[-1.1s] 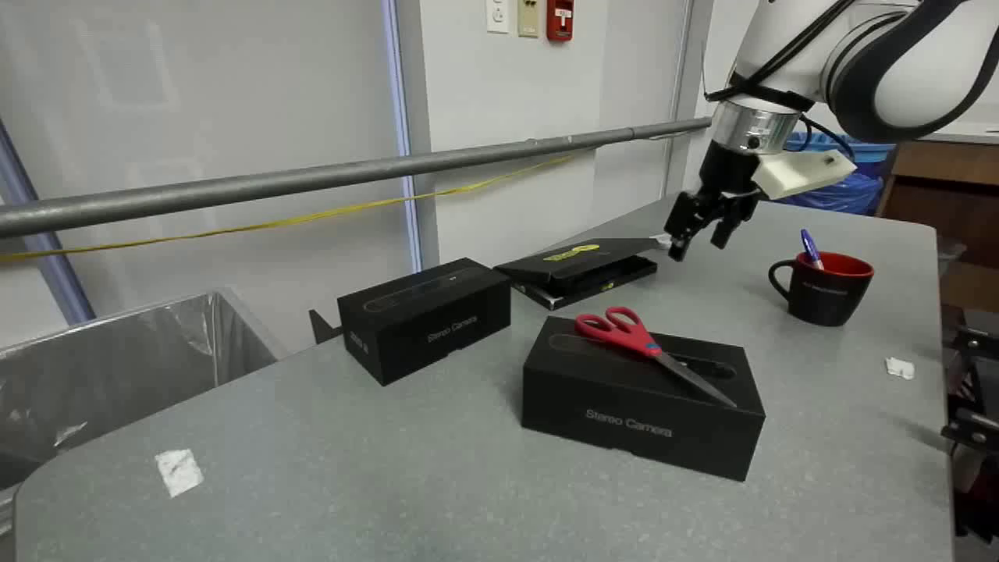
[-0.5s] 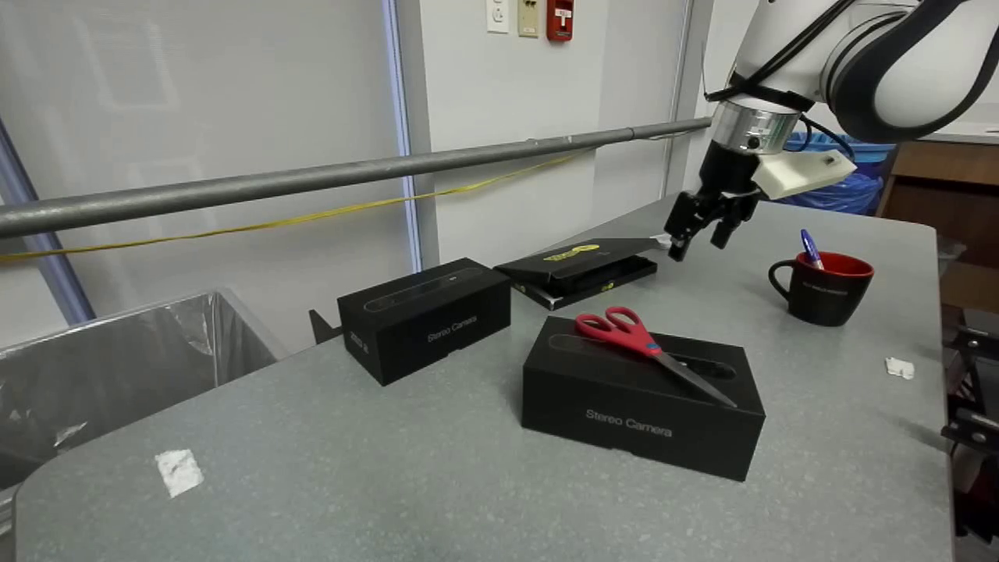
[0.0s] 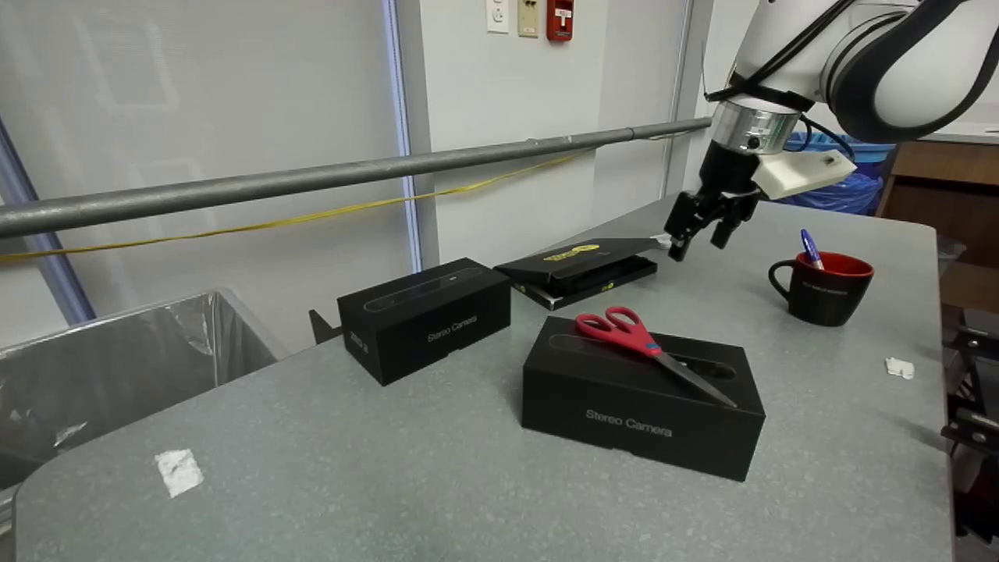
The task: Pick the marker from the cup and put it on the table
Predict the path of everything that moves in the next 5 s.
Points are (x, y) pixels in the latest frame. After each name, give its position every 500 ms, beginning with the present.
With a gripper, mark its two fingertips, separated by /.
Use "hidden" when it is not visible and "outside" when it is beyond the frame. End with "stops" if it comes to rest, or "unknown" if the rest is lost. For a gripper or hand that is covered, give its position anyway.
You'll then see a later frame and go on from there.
gripper: (714, 245)/(675, 258) (726, 241)/(689, 255) (801, 209)/(763, 224) (808, 190)/(767, 201) (819, 202)/(777, 217) (836, 216)/(792, 237) (840, 212)/(792, 230) (819, 222)/(770, 235) (809, 232)/(761, 244) (824, 229)/(777, 243) (813, 227)/(786, 234)

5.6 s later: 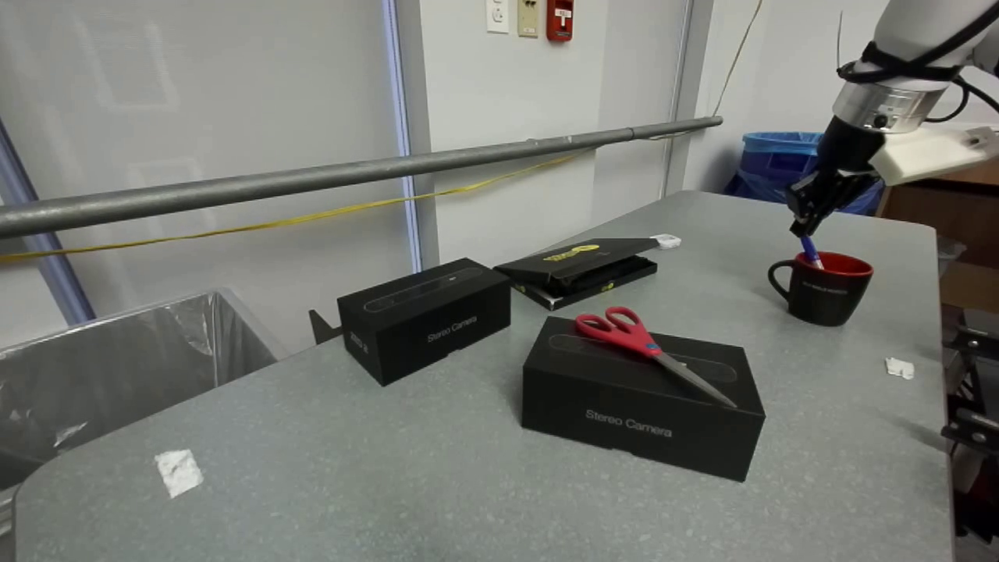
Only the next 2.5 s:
blue-capped marker: (819, 270) (798, 238) (777, 205) (758, 223) (740, 276) (723, 328)
gripper: (802, 231)/(796, 232) (804, 208)/(798, 209) (790, 135)/(785, 136) (727, 203)/(722, 204) (690, 289)/(685, 291) (679, 278)/(655, 289)

